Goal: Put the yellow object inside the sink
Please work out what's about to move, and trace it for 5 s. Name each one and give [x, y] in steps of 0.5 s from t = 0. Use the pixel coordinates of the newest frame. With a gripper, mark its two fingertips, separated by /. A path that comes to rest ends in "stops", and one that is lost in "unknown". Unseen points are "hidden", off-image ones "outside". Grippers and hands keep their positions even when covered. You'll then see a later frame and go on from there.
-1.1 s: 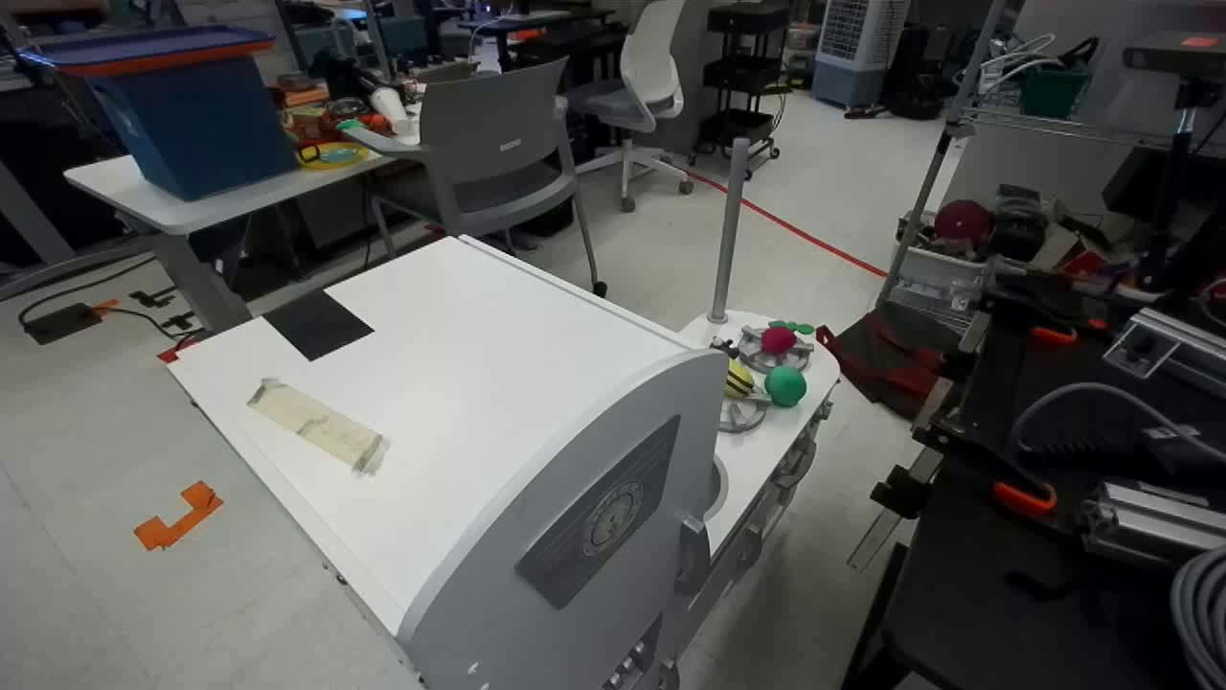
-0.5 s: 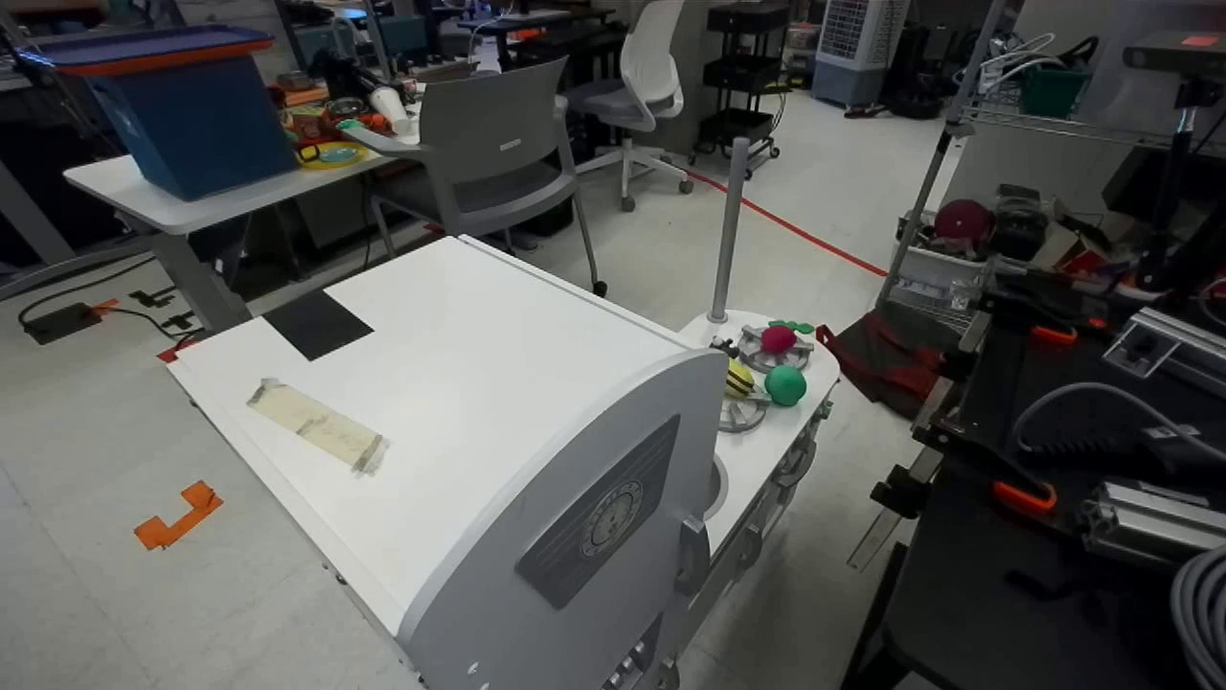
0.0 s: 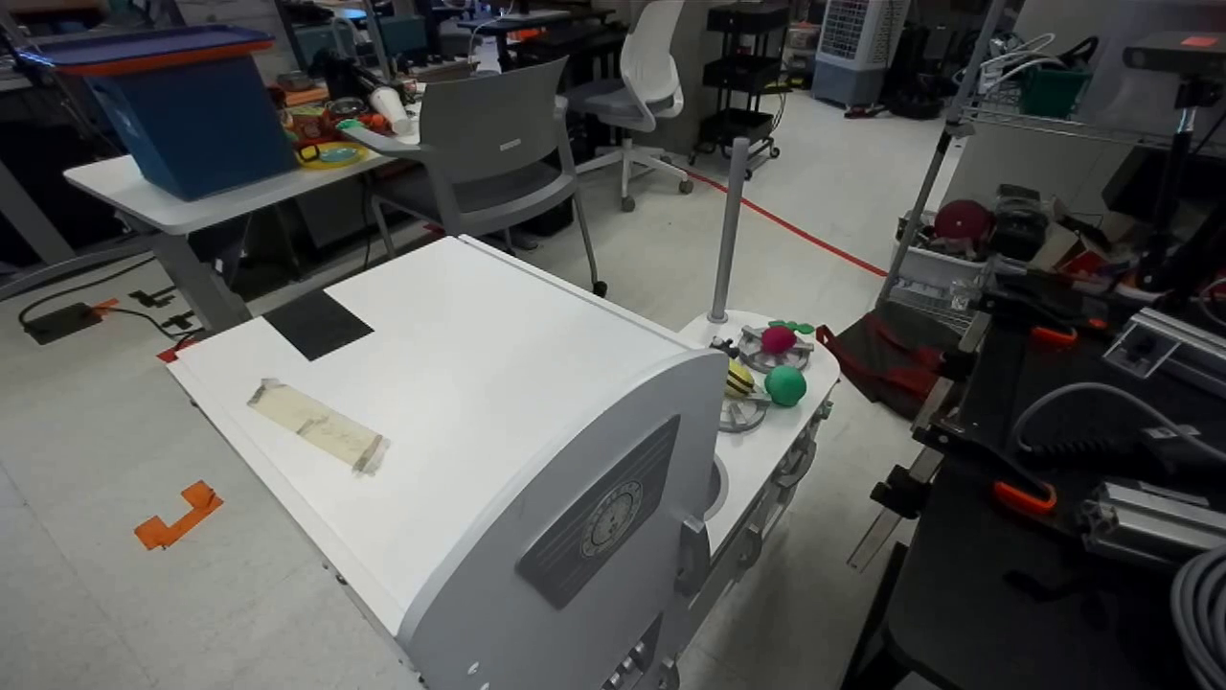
yellow and black striped toy: [736, 378] [736, 378] [736, 378] [736, 378] [736, 378] [737, 377] [739, 374] hidden hidden [718, 441] hidden
gripper: outside/[964, 8] [862, 98]/[820, 133] [787, 204]/[742, 229] [748, 294]/[704, 315] [738, 323]/[695, 343] [752, 350]/[711, 373] [749, 372]/[725, 386] [689, 384]/[681, 389] [726, 424]/[719, 429] [711, 454]/[705, 459] [686, 446]/[663, 467]

